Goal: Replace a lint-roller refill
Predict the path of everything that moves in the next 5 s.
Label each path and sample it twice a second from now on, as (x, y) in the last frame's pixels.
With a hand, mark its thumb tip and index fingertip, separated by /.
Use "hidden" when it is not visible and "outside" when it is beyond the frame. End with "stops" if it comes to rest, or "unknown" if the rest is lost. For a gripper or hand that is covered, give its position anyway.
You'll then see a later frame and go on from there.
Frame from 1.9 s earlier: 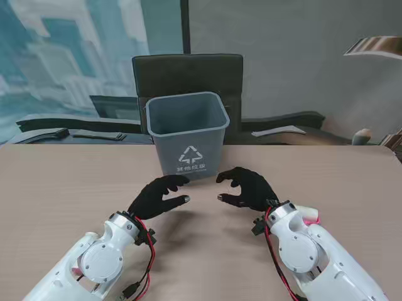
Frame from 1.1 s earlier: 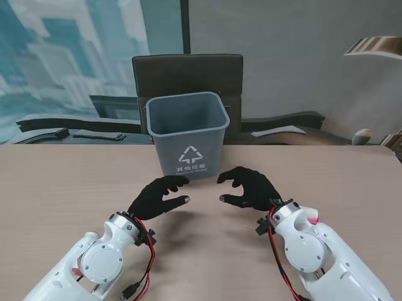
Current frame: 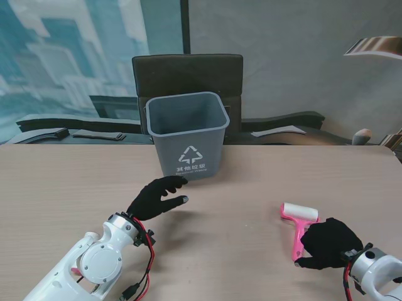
pink lint-roller handle: (299, 230) (299, 230) (299, 230) (296, 227) (292, 223) (289, 223) (285, 218) (276, 210) (256, 192) (233, 186) (222, 188)
white roll with pink ends: (300, 211) (300, 211) (300, 211) (298, 209) (294, 206) (291, 206) (285, 205) (279, 197) (258, 176) (234, 170) (221, 172)
left hand: (187, 199)/(187, 181) (187, 200)/(187, 182) (188, 200)/(188, 183) (189, 201)/(190, 184) (189, 201)/(190, 183) (189, 201)/(189, 183) (189, 201)/(189, 183) (190, 201)/(191, 184) (204, 203)/(205, 190) (217, 205)/(215, 197) (226, 205)/(215, 196)
right hand: (296, 263)/(303, 243) (300, 243)/(298, 224) (304, 228)/(298, 209) (303, 220)/(298, 202) (300, 218)/(295, 199) (297, 221)/(290, 199) (290, 219)/(284, 196) (282, 209)/(281, 187) (263, 192)/(261, 167) (240, 185)/(238, 162) (228, 187)/(225, 164)

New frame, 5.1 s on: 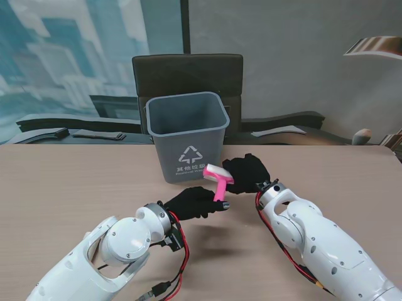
pink lint-roller handle: (220, 189) (209, 192) (204, 194) (201, 194) (196, 193) (193, 193) (193, 195) (191, 196) (188, 195) (186, 194) (183, 194)
white roll with pink ends: (219, 173) (212, 176) (214, 177) (216, 180) (214, 187) (214, 191) (215, 192) (214, 191) (211, 190) (208, 190) (205, 190)
left hand: (228, 205)/(215, 196) (220, 200)/(208, 189) (210, 206)/(202, 189) (203, 207)/(201, 188) (192, 202)/(194, 187) (185, 199)/(192, 187) (187, 200)/(194, 188) (190, 216)/(194, 192) (201, 214)/(193, 189) (203, 210)/(193, 187) (204, 208)/(194, 187)
right hand: (226, 188)/(224, 164) (217, 191)/(216, 167) (216, 191)/(219, 167) (219, 194)/(222, 170) (220, 199)/(222, 173) (217, 201)/(222, 176) (209, 199)/(220, 176) (206, 197)/(218, 175) (203, 195)/(215, 175) (201, 195)/(212, 176) (199, 195)/(209, 176)

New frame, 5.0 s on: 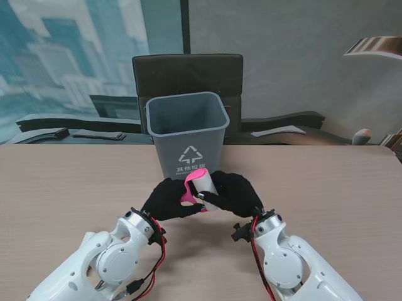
left hand: (204, 208)/(194, 187) (202, 208)/(195, 189) (200, 209)/(195, 191) (197, 210)/(194, 194) (195, 204)/(196, 184) (200, 203)/(199, 184) (200, 204)/(198, 182) (197, 204)/(197, 183) stops
right hand: (199, 195)/(209, 176) (199, 199)/(209, 178) (199, 203)/(209, 179) (197, 208)/(207, 181) (202, 210)/(199, 183) (201, 203)/(207, 177) (199, 200)/(208, 175) (198, 202)/(206, 176) (197, 203)/(198, 176) (199, 205)/(198, 172) (204, 209)/(200, 180)

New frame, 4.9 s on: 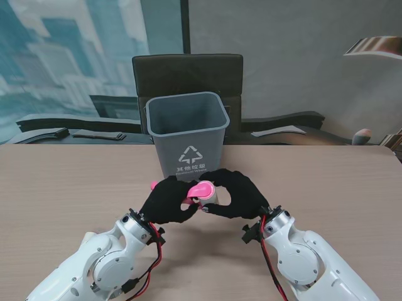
white roll with pink ends: (208, 195) (206, 197) (206, 195) (205, 192) (205, 192) (206, 193) (207, 196) (208, 198) (209, 199) (210, 201) (212, 202)
right hand: (203, 208)/(200, 179) (205, 212)/(202, 184) (203, 211)/(205, 182) (200, 210)/(206, 180) (199, 209)/(207, 179) (199, 209)/(208, 180) (199, 212)/(209, 182) (200, 214)/(211, 185) (200, 215)/(212, 187) (203, 218)/(213, 187) (207, 221)/(215, 188)

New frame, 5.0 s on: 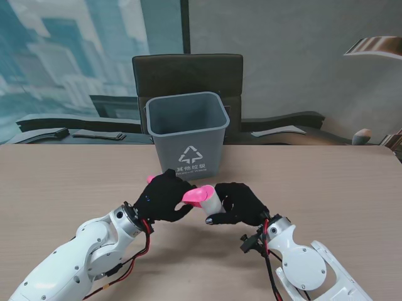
pink lint-roller handle: (182, 193) (179, 194) (178, 192) (177, 191) (176, 191) (175, 191) (174, 189) (176, 189) (179, 190) (182, 191) (182, 192)
white roll with pink ends: (212, 202) (223, 183) (217, 141) (211, 112) (205, 106) (200, 114) hidden hidden hidden hidden hidden
left hand: (192, 206)/(196, 187) (183, 206)/(194, 194) (185, 204)/(190, 190) (187, 204)/(187, 189) (187, 205)/(186, 189) (186, 204)/(185, 188) (186, 201)/(181, 185) (190, 201)/(184, 184) (194, 201)/(186, 185) (197, 202)/(189, 187) (197, 203)/(191, 187)
right hand: (207, 221)/(215, 188) (218, 200)/(226, 170) (211, 158)/(222, 130) (205, 128)/(216, 102) (200, 117)/(208, 96) (197, 119)/(197, 100) (201, 126)/(202, 100) (208, 170)/(204, 146) (204, 188)/(201, 173) (201, 187)/(199, 180) (201, 189)/(200, 181)

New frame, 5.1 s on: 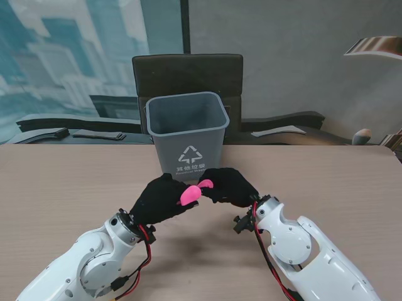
pink lint-roller handle: (182, 192) (184, 196) (185, 198) (187, 200) (189, 202) (189, 199) (187, 197) (183, 195) (180, 190) (184, 187) (191, 188)
left hand: (197, 203)/(191, 187) (191, 209)/(200, 189) (187, 210)/(195, 173) (190, 211)/(192, 181) (195, 215)/(195, 188) (201, 219)/(201, 184) (204, 212)/(203, 184) (200, 200)/(197, 185) (194, 193)/(192, 183) (195, 187)/(194, 178) (203, 188)/(204, 176)
right hand: (201, 190)/(200, 181) (203, 188)/(202, 180) (203, 190)/(203, 181) (205, 189)/(205, 180) (204, 187)/(204, 178) (203, 181)/(206, 171) (200, 179)/(205, 169) (198, 180)/(201, 169) (200, 178)/(197, 165) (197, 192)/(198, 177) (185, 203)/(193, 184)

